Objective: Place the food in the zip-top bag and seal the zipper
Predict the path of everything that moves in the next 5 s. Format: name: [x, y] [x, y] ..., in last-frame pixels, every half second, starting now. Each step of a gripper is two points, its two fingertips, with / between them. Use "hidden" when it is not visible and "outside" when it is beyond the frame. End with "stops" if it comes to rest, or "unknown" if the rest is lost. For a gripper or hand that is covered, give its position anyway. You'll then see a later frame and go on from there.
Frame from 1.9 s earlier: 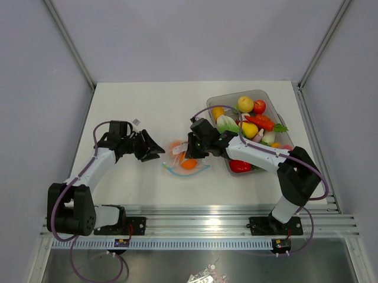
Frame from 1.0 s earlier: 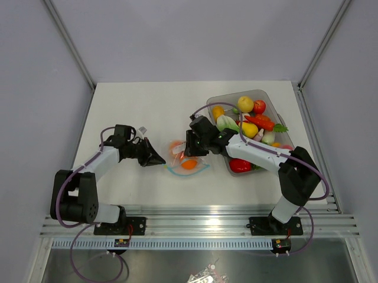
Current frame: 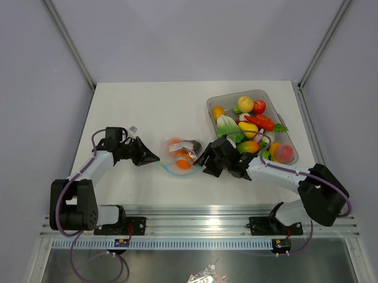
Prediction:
clear zip-top bag with blue zipper: [182, 156] [180, 154] [176, 130] [175, 130] [175, 143] stops
orange: [184, 160] [183, 158] [179, 135] [176, 134] [177, 146] stops
peach: [175, 146] [174, 145] [168, 128] [162, 131] [161, 143] stops
brown kiwi: [187, 146] [185, 145] [178, 123] [173, 123] [172, 135] stops
robot's left gripper: [159, 159]/[159, 159] [158, 158]/[158, 158] [153, 133]/[153, 133] [159, 145]/[159, 145] [163, 151]/[163, 151] [166, 161]/[166, 161] [166, 161]/[166, 161] [166, 162]/[166, 162] [166, 162]/[166, 162] [162, 168]/[167, 160] [166, 164]/[167, 159]
robot's right gripper: [194, 163]/[204, 170] [196, 163]/[196, 163] [194, 116]/[194, 116] [192, 126]/[198, 128] [182, 145]/[187, 148] [168, 159]/[173, 163] [168, 162]/[171, 167] [168, 163]/[170, 165] [171, 164]/[171, 164] [171, 161]/[171, 161] [171, 161]/[171, 161]

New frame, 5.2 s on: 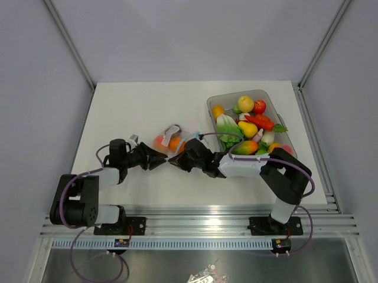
clear zip-top bag with blue zipper: [175, 142] [175, 142] [175, 142] [174, 140] [175, 138] [174, 137] [174, 141] [174, 141] [175, 140] [176, 137] [177, 134]
robot's left gripper: [166, 159]/[167, 155] [167, 161]/[168, 157] [167, 160]/[167, 160] [167, 158]/[167, 158] [165, 162]/[165, 162] [146, 147]/[163, 142] [136, 145]/[152, 142] [139, 143]/[158, 147] [149, 149]/[164, 158] [158, 149]/[168, 163] [162, 143]/[168, 151]
robot's right gripper: [171, 161]/[171, 161] [171, 161]/[171, 161] [171, 161]/[171, 161] [173, 159]/[173, 159] [179, 154]/[179, 154] [171, 149]/[175, 152] [186, 150]/[194, 152] [191, 150]/[199, 153] [188, 148]/[189, 148] [187, 143]/[187, 143] [186, 140]/[186, 140]

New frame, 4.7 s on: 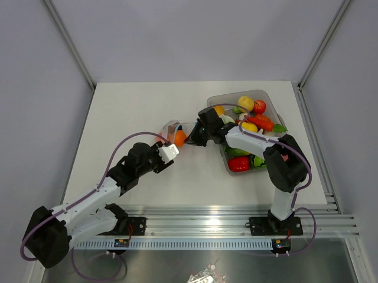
peach: [164, 139] hidden hidden [172, 141] [164, 143] [164, 144] [164, 144] [164, 143] [165, 142] stops
robot's left gripper: [163, 150]/[169, 159] [164, 143]/[169, 150] [165, 143]/[168, 147] [168, 146]/[168, 146] [162, 136]/[162, 136] [161, 134]/[162, 135] [162, 134]/[162, 134] [161, 133]/[161, 134] [160, 131]/[164, 136] [160, 131]/[164, 135] [164, 134]/[164, 134]
robot's right gripper: [186, 142]/[186, 142] [186, 139]/[186, 139] [185, 136]/[185, 136] [184, 134]/[184, 134] [188, 133]/[195, 137] [188, 119]/[193, 114] [180, 124]/[183, 116] [176, 117]/[177, 115] [178, 124]/[178, 124] [180, 117]/[180, 117] [178, 117]/[181, 113]

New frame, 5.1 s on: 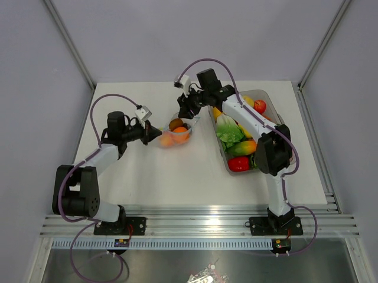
robot's right gripper: [179, 117]/[182, 110] [176, 116]/[178, 109] [168, 127]/[168, 121] [162, 129]/[162, 122] [160, 127]/[160, 121] [158, 125]/[158, 119] [159, 126]/[159, 122] [159, 126]/[159, 123] stops

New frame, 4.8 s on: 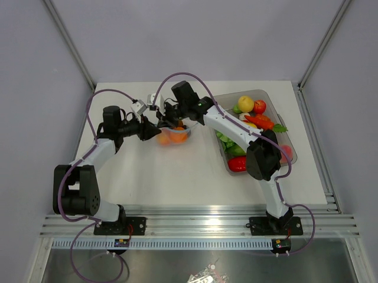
clear zip-top bag with blue zipper: [175, 130] [174, 131] [176, 131] [177, 132] [179, 132] [179, 133] [180, 132] [180, 132] [180, 131] [182, 133] [184, 131]
orange: [178, 135] [178, 136] [180, 135] [182, 135] [184, 134] [185, 134] stops
peach: [163, 138] [162, 137] [164, 138] [167, 138] [170, 140] [171, 141] [172, 139] stops
brown kiwi: [178, 124] [178, 124] hidden hidden hidden hidden hidden hidden hidden hidden [185, 125]
robot's left gripper: [159, 128]/[161, 130] [160, 128]/[160, 128] [160, 128]/[160, 128] [158, 123]/[161, 126] [162, 125]/[164, 128] [165, 125]/[166, 127] [167, 127]/[167, 127] [166, 126]/[166, 126] [164, 124]/[164, 124] [157, 120]/[157, 120] [166, 123]/[172, 131]
robot's right gripper: [158, 125]/[158, 125] [158, 125]/[158, 125] [162, 126]/[162, 126] [165, 125]/[165, 125] [166, 126]/[166, 126] [167, 126]/[167, 126] [167, 125]/[167, 125] [167, 125]/[167, 125] [168, 124]/[168, 124] [172, 124]/[172, 124] [171, 120]/[171, 120]

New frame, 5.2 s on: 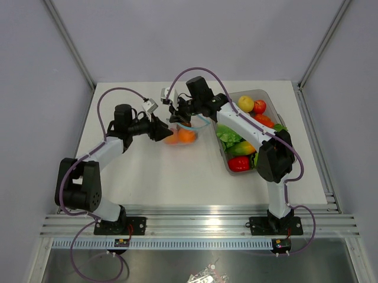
clear zip-top bag with blue zipper: [185, 130] [186, 129] [185, 130] [185, 132] [188, 130] [189, 134] [188, 136] [185, 135] [179, 136] [184, 138] [188, 136]
orange: [187, 136] [187, 136] [187, 136] [190, 136] [192, 136] [192, 140] [191, 143] [189, 140] [183, 141] [189, 141] [192, 140]
peach: [171, 136] [171, 134] [172, 136] [176, 139] [176, 138] [175, 142] [174, 145] [172, 144] [165, 143] [172, 147] [175, 143]
brown kiwi: [185, 125] [187, 125] [187, 126] hidden [189, 127] [187, 132] [186, 134] [182, 132] [177, 133] [182, 135] [186, 133]
robot's left gripper: [169, 126]/[173, 132] [174, 125]/[175, 127] [170, 124]/[170, 124] [160, 116]/[169, 122] [154, 112]/[167, 120] [167, 120]/[173, 128] [177, 125]/[178, 125] [176, 126]/[176, 126] [171, 125]/[171, 125] [164, 120]/[164, 120] [171, 120]/[178, 129]
robot's right gripper: [170, 120]/[170, 120] [170, 120]/[170, 120] [171, 122]/[171, 122] [173, 126]/[173, 126] [175, 117]/[175, 117] [177, 122]/[177, 122] [177, 123]/[177, 123] [176, 123]/[176, 123] [175, 124]/[175, 124] [182, 127]/[182, 127] [182, 125]/[182, 125]

